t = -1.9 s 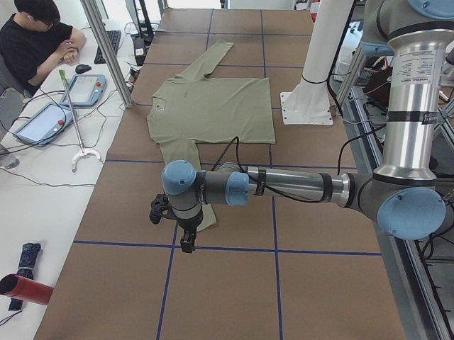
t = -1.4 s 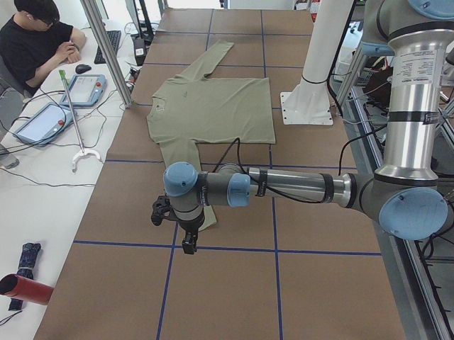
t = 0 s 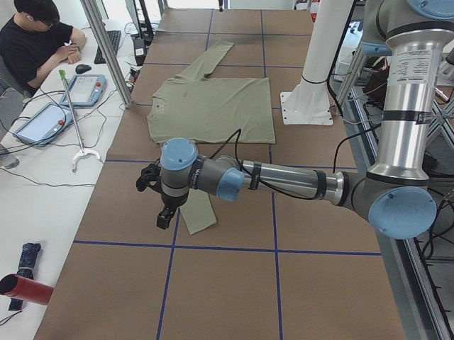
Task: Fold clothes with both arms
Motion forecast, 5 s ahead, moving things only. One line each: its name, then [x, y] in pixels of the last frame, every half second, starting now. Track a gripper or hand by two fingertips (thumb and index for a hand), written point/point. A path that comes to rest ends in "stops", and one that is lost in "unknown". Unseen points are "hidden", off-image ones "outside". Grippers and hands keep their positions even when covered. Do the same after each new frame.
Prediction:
robot's right gripper: [222, 13]/[221, 9] [224, 25]/[222, 20] [225, 34]/[223, 29] [223, 40]/[222, 34] [222, 43]/[221, 37] [222, 43]/[221, 37] [223, 44]/[222, 38] [224, 44]/[223, 39] [224, 44]/[223, 42] stops

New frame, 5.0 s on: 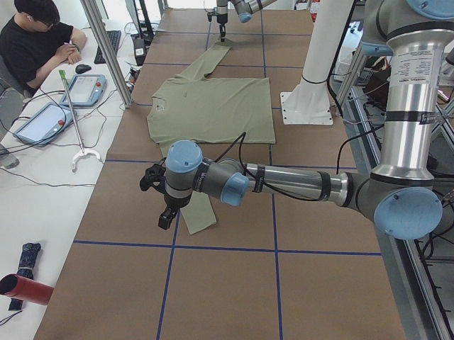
robot's right gripper: [223, 43]/[223, 43] [216, 44]/[216, 44] [207, 57]/[207, 57] [191, 66]/[191, 66] [187, 82]/[187, 82] [194, 103]/[194, 103] [198, 112]/[198, 112] [193, 118]/[193, 117] [191, 120]/[190, 119] [191, 122]/[189, 114] [198, 112]/[197, 103]

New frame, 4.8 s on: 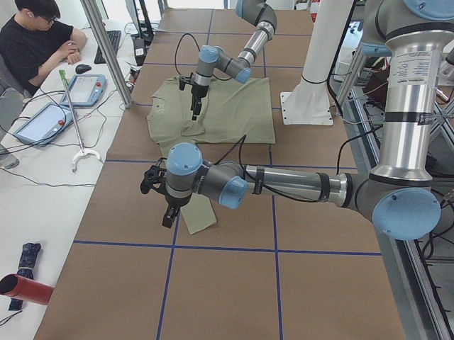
robot's left gripper: [170, 223]/[181, 200] [182, 220]/[188, 199] [191, 224]/[192, 202] [197, 229]/[196, 209] [197, 235]/[197, 216] [198, 236]/[197, 217] [198, 236]/[197, 217] [198, 237]/[198, 218] stops
robot's right gripper: [194, 119]/[193, 110] [200, 95]/[201, 86] [201, 72]/[204, 64] [205, 61]/[206, 52] [209, 58]/[209, 49] stops

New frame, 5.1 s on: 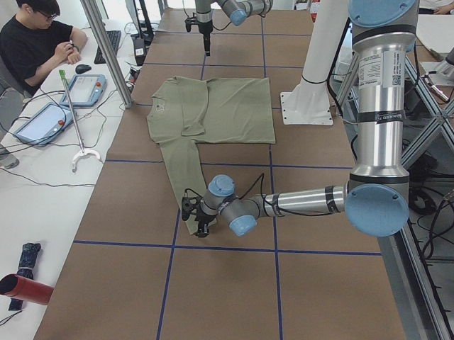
olive green long-sleeve shirt: [206, 124] [206, 124] [206, 124] [206, 124] [206, 124] [206, 123] [206, 122] [207, 120] [208, 116] [209, 112] [210, 111]
robot's left gripper: [198, 235]/[197, 221] [198, 234]/[197, 221] [198, 234]/[197, 221] [198, 234]/[197, 222] [198, 230]/[197, 225] [198, 223]/[198, 222] [203, 199]/[203, 198] [196, 162]/[196, 161] [190, 116]/[190, 115] [190, 77]/[190, 77] [203, 66]/[203, 65]
robot's right gripper: [209, 56]/[209, 48] [209, 56]/[209, 47] [209, 55]/[209, 47] [209, 55]/[209, 46] [208, 55]/[209, 46] [208, 53]/[208, 45] [212, 50]/[212, 41] [219, 44]/[219, 36] [220, 42]/[220, 34] stops

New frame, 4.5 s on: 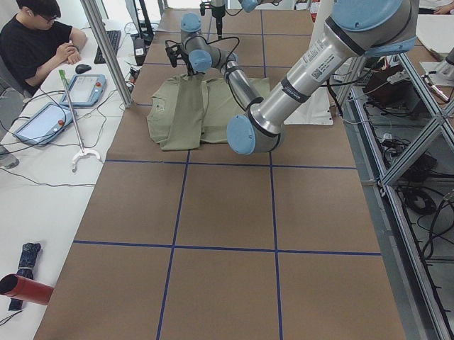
robot's left gripper: [191, 76]/[191, 75] [204, 66]/[204, 65] [205, 73]/[205, 72] [207, 76]/[206, 75] [209, 79]/[205, 68] [210, 91]/[207, 77] [217, 102]/[215, 88] [224, 114]/[225, 99] [229, 114]/[230, 98] stops
robot's right gripper: [221, 40]/[220, 32] [221, 39]/[221, 31] [221, 39]/[221, 31] [221, 38]/[221, 30] [220, 38]/[221, 30] [220, 39]/[220, 31] [226, 50]/[227, 43] [241, 68]/[241, 60] [258, 81]/[257, 72] [262, 83]/[262, 74] [263, 83]/[263, 74]

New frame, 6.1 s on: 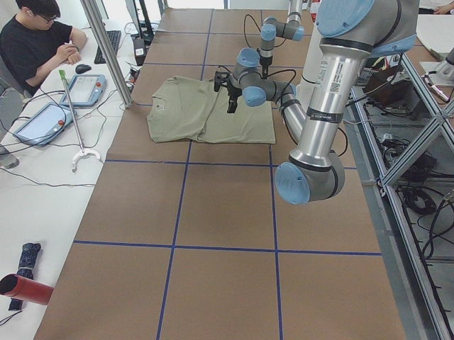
hand on the left: [72, 45]/[77, 49] [72, 44]/[77, 48] [72, 43]/[77, 48] [70, 43]/[76, 48] [69, 43]/[76, 48] [59, 39]/[64, 42] [30, 26]/[31, 23] [5, 16]/[2, 10] outside outside outside
hand on the right: [70, 54]/[66, 62] [70, 53]/[66, 62] [70, 53]/[66, 62] [70, 53]/[67, 61] [70, 52]/[68, 61] [63, 44]/[60, 52] [39, 22]/[35, 25] [16, 3]/[10, 1] outside outside outside
robot's left gripper: [229, 113]/[230, 97] [229, 112]/[230, 97] [229, 112]/[230, 96] [229, 114]/[230, 98] [249, 129]/[248, 115] [267, 138]/[263, 124] [272, 143]/[269, 131] [272, 145]/[269, 134] [272, 145]/[269, 136] stops
robot's right gripper: [264, 84]/[264, 77] [265, 84]/[265, 78] [266, 82]/[266, 81] [266, 80]/[266, 79] [266, 77]/[266, 77] stops

